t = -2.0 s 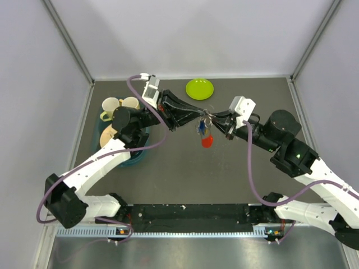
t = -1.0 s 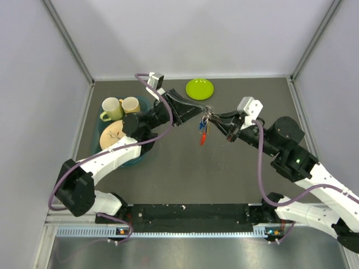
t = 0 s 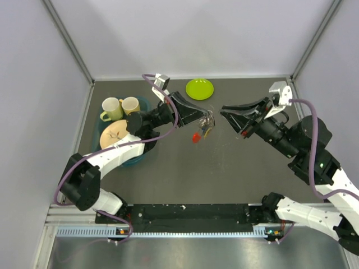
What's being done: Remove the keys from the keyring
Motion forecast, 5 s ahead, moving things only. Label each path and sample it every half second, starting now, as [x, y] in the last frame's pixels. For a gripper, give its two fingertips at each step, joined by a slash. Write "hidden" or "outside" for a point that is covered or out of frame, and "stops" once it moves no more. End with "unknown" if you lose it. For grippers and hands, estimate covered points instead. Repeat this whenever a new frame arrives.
keyring with red handle and tagged keys: [204, 127] [207, 130] [207, 132] [206, 133] [204, 134] [203, 135] [205, 137] [205, 143] [205, 146] [203, 146] [198, 146]
silver key with black tag: [210, 122] [211, 124] [211, 126] [213, 128] [213, 129] [211, 131] [210, 134] [208, 139] [206, 141] [205, 141] [201, 142]
robot's left gripper: [208, 111]/[208, 111] [208, 115]/[208, 115] [208, 116]/[208, 116] [208, 117]/[208, 117] [208, 117]/[208, 117] [208, 118]/[208, 118] [208, 121]/[208, 121] [206, 128]/[206, 128] [205, 128]/[205, 130] [202, 124]/[201, 129] [198, 130]/[198, 133]
robot's right gripper: [220, 109]/[222, 106] [213, 112]/[216, 109] [211, 115]/[213, 112] [210, 118]/[212, 115] [209, 120]/[210, 118] [209, 121]/[210, 121] [210, 124]/[210, 124] [209, 130]/[209, 130] [209, 132]/[209, 131] [206, 133]/[206, 133] [201, 133]/[201, 133]

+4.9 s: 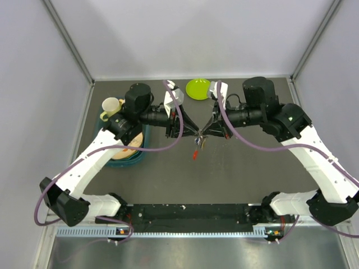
keyring with red handle and tagged keys: [199, 145] [198, 149] [198, 149] [197, 149] [199, 144] [202, 133] [198, 132] [202, 130] [201, 129] [201, 130] [197, 136]
silver key with black tag: [201, 141] [201, 144] [201, 144] [200, 144] [203, 139] [207, 125] [205, 124] [207, 123] [205, 121] [204, 123] [205, 138]
robot's left gripper: [198, 129]/[198, 133] [197, 129]/[197, 132] [197, 131]/[197, 133] [198, 134]/[198, 134] [199, 131]/[199, 131] [201, 117]/[201, 117] [198, 115]/[198, 115] [201, 113]/[201, 113] [201, 113]/[201, 113] [200, 108]/[200, 108] [198, 106]/[198, 106]
robot's right gripper: [202, 132]/[202, 132] [200, 136]/[200, 136] [199, 136]/[199, 136] [198, 136]/[198, 136] [200, 130]/[203, 126] [214, 129]/[220, 120] [210, 126]/[216, 114] [207, 127]/[212, 114] [208, 118]/[209, 115] [203, 120]/[203, 120] [201, 122]/[201, 122]

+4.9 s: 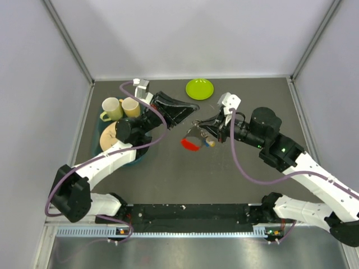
keyring with red handle and tagged keys: [196, 137] [197, 132] [197, 140] [206, 146] [203, 147] [201, 148] [204, 148] [205, 147] [206, 148] [207, 145] [206, 142]
silver key with black tag: [205, 137] [202, 142] [204, 140] [210, 144] [214, 150] [210, 146] [209, 146] [208, 144] [215, 146] [216, 143] [212, 140]
robot's left gripper: [198, 106]/[198, 106] [194, 101]/[195, 104] [193, 111]/[194, 119] [200, 121]/[199, 127] [203, 125]/[201, 132] [203, 117]/[203, 123] [204, 128]/[203, 134] [207, 133]/[206, 138] [207, 136]/[207, 136] [207, 132]/[207, 132] [205, 129]/[205, 129]
robot's right gripper: [200, 123]/[200, 123] [207, 122]/[207, 122] [208, 129]/[208, 129] [208, 131]/[208, 131] [208, 132]/[208, 132] [208, 132]/[209, 132] [209, 131]/[209, 131] [209, 131]/[209, 131] [209, 131]/[209, 131] [214, 130]/[214, 130] [215, 131]/[215, 131]

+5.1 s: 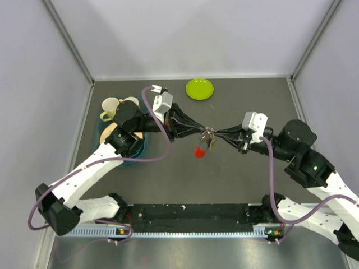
keyring with red handle and tagged keys: [205, 142] [205, 143] [203, 143] [205, 143] [204, 143] [200, 142] [203, 145] [209, 148] [205, 151] [202, 151] [202, 151]
silver key with black tag: [211, 139] [209, 139] [206, 140] [206, 138] [205, 137] [203, 137] [205, 139] [209, 142] [205, 146] [202, 146] [202, 146]
robot's left gripper: [205, 128]/[205, 128] [205, 127]/[205, 127] [204, 126]/[204, 126] [204, 126]/[204, 126] [203, 126]/[203, 126] [203, 126]/[203, 126] [202, 128]/[202, 128] [197, 122]/[197, 130] [197, 131]/[197, 138] [199, 133]/[199, 139] [200, 137]/[200, 137]
robot's right gripper: [215, 131]/[215, 131] [215, 131]/[215, 131] [212, 133]/[212, 132] [210, 131]/[210, 131] [206, 136]/[208, 130] [202, 133]/[203, 129] [203, 131]/[203, 131] [211, 135]/[211, 135] [206, 139]/[206, 139] stops

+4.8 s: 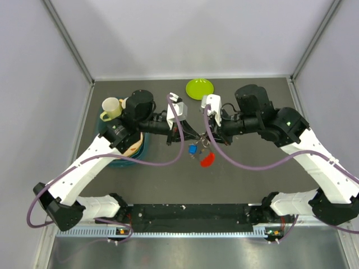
keyring with red handle and tagged keys: [202, 151] [201, 150] [199, 148] [202, 139] [201, 140] [199, 142] [199, 143] [199, 142] [200, 141] stops
silver key with black tag: [202, 146] [202, 145] [202, 144] [204, 133] [204, 132] [202, 134] [202, 136] [202, 136] [203, 134] [204, 130] [206, 127]
robot's left gripper: [200, 138]/[200, 138] [201, 136]/[201, 137] [201, 135]/[201, 135] [202, 126]/[202, 126] [200, 126]/[200, 126] [198, 129]/[198, 129] [198, 129]/[198, 129] [199, 128]/[199, 128] [199, 128]/[199, 128] [200, 127]/[200, 127] [202, 123]/[202, 123]
robot's right gripper: [203, 138]/[203, 138] [204, 138]/[204, 138] [204, 138]/[204, 135] [219, 130]/[222, 125] [211, 126]/[215, 118] [212, 135]/[215, 124] [203, 133]/[205, 125] [202, 129]/[204, 123] [203, 127]/[205, 120] [205, 123]/[205, 123] [199, 124]/[199, 124]

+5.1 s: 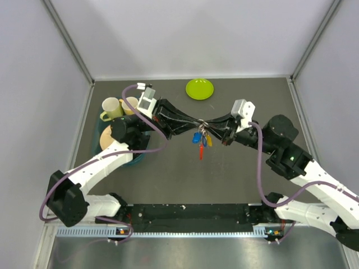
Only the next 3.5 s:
keyring with red handle and tagged keys: [202, 139] [195, 135] [185, 126] [186, 135] [187, 133] [184, 141] stops
silver key with black tag: [206, 127] [225, 103] [238, 133] [252, 142] stops
robot's left gripper: [202, 123]/[202, 123] [195, 120]/[195, 120] [180, 118]/[180, 118] [180, 129]/[180, 129] [186, 124]/[187, 124] [182, 112]/[196, 118] [180, 110]/[190, 122] [178, 112]/[188, 125]
robot's right gripper: [200, 122]/[200, 122] [228, 100]/[228, 100] [241, 127]/[241, 127] [238, 130]/[254, 136] [230, 120]/[250, 124] [238, 123]/[257, 127] [245, 125]/[263, 128] [246, 126]/[265, 128]

